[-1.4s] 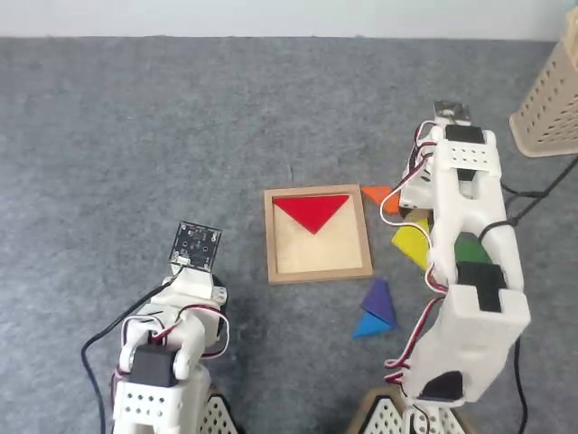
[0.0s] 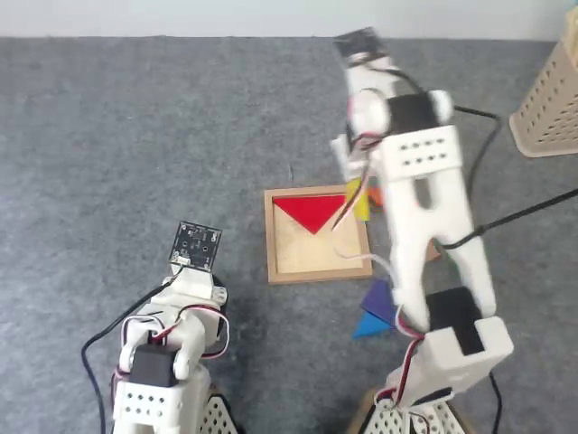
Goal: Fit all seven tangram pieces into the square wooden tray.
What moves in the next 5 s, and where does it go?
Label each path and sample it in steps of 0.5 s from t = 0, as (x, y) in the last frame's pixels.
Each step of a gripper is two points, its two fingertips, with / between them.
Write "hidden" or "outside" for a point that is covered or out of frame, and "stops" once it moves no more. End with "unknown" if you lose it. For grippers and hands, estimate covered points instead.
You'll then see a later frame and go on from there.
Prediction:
large yellow triangle: (361, 193) (329, 207) (296, 220) (287, 235) (327, 201) (335, 208) (323, 223) (322, 241) (322, 241) (321, 240) (321, 233)
right gripper: (354, 174)/(367, 170) (325, 199)/(336, 193) (297, 224)/(306, 216) (287, 242)/(295, 233) (329, 212)/(339, 206) (336, 217)/(346, 211) (322, 226)/(336, 217) (315, 231)/(335, 217) (340, 221)/(357, 211) (298, 238)/(323, 217) (304, 227)/(325, 211)

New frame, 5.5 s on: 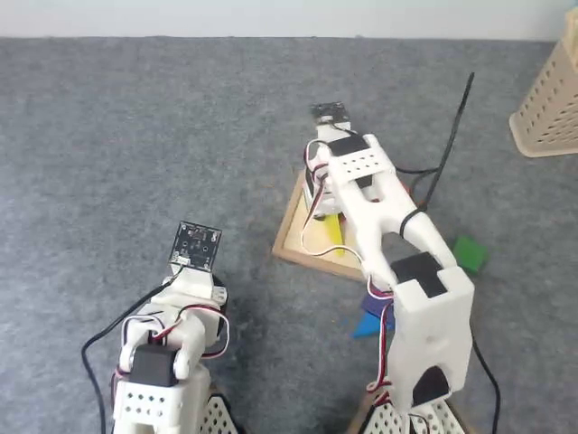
square wooden tray: (331, 227) (334, 226) (335, 224) (335, 224) (335, 224) (335, 224) (335, 224) (332, 227) (318, 240) stops
large red triangle: (336, 199) (343, 198) (345, 197) (345, 197) (345, 197) (345, 197) (345, 197) (339, 200) (315, 213) stops
large yellow triangle: (333, 220) (331, 213) (314, 207) (314, 210) (313, 212) (313, 212) (313, 212) (309, 218) (290, 240) stops
right gripper: (324, 211)/(339, 207) (324, 202)/(337, 202) (307, 192)/(322, 196) (307, 190)/(330, 196) (321, 185)/(345, 188) (346, 207)/(366, 208) (364, 222)/(382, 222) (361, 236)/(378, 233) (349, 241)/(366, 232) (360, 214)/(378, 205) (386, 199)/(407, 190)

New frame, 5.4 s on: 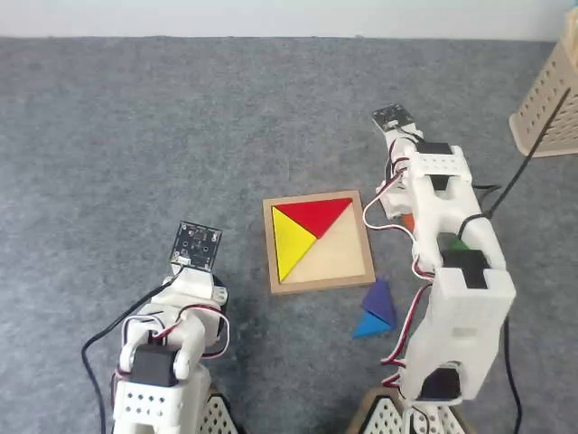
orange parallelogram: (407, 207) (377, 210) (341, 238) (313, 264) (310, 268) stops
right gripper: (393, 210)/(415, 199) (365, 213)/(385, 202) (335, 246)/(348, 229) (314, 275)/(318, 253) (313, 279)/(313, 256) (313, 279)/(314, 255) (309, 278)/(312, 254) (300, 278)/(306, 256) (299, 278)/(309, 257) (315, 275)/(327, 257) (331, 272)/(346, 256)

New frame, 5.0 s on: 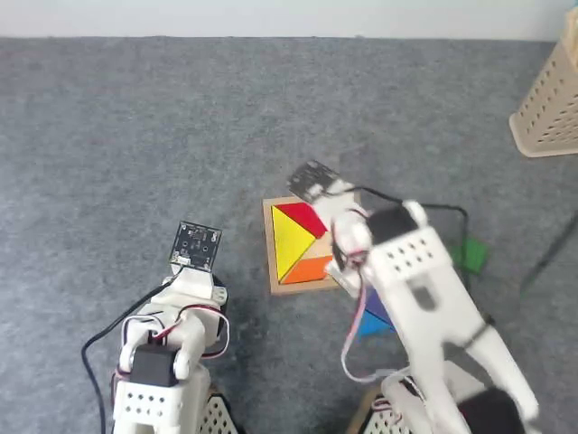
small tan triangle: hidden (427, 251) hidden hidden hidden (427, 252) (426, 252) (426, 252) (422, 251) (415, 248) (329, 238)
purple triangle: (379, 302) hidden hidden (397, 294) stops
right gripper: (332, 272)/(347, 256) (347, 312)/(360, 296) (361, 303)/(376, 288) (399, 274)/(416, 261) (417, 249)/(439, 241) (423, 237)/(448, 232) (420, 242)/(442, 238) (417, 247)/(437, 244) (412, 247)/(431, 242) (407, 241)/(425, 236) (319, 238)/(331, 223)

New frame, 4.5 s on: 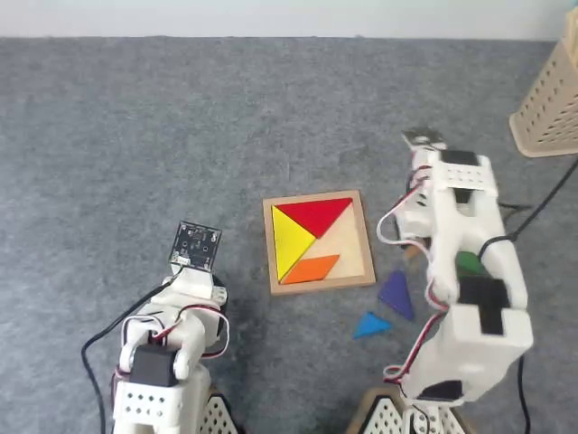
small tan triangle: (415, 248) (329, 238) (326, 245) (316, 250) (316, 250) (316, 251) (320, 250) (320, 250) (315, 251) stops
right gripper: (407, 241)/(425, 236) (319, 238)/(331, 223) (323, 249)/(326, 231) (317, 255)/(312, 238) (317, 255)/(312, 238) (319, 259)/(311, 238) (320, 247)/(316, 226) (329, 231)/(340, 216) (325, 248)/(336, 235) (328, 232)/(340, 221) (392, 226)/(413, 220)

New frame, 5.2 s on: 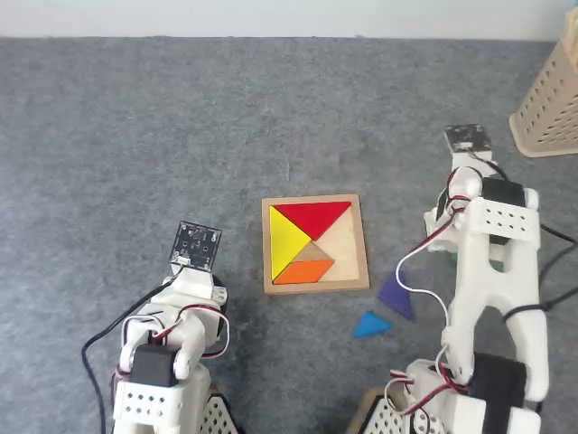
green square: (469, 254) hidden (469, 244) hidden (476, 203) (475, 201) (474, 200) (470, 198) (462, 207) (408, 207) (359, 234)
right gripper: (433, 226)/(460, 222) (438, 259)/(475, 251) (453, 252)/(487, 250) (459, 258)/(485, 256) (465, 252)/(483, 251) (472, 218)/(495, 216) (466, 198)/(495, 188) (456, 207)/(485, 190) (447, 213)/(477, 199) (393, 211)/(422, 197) (345, 238)/(371, 222)

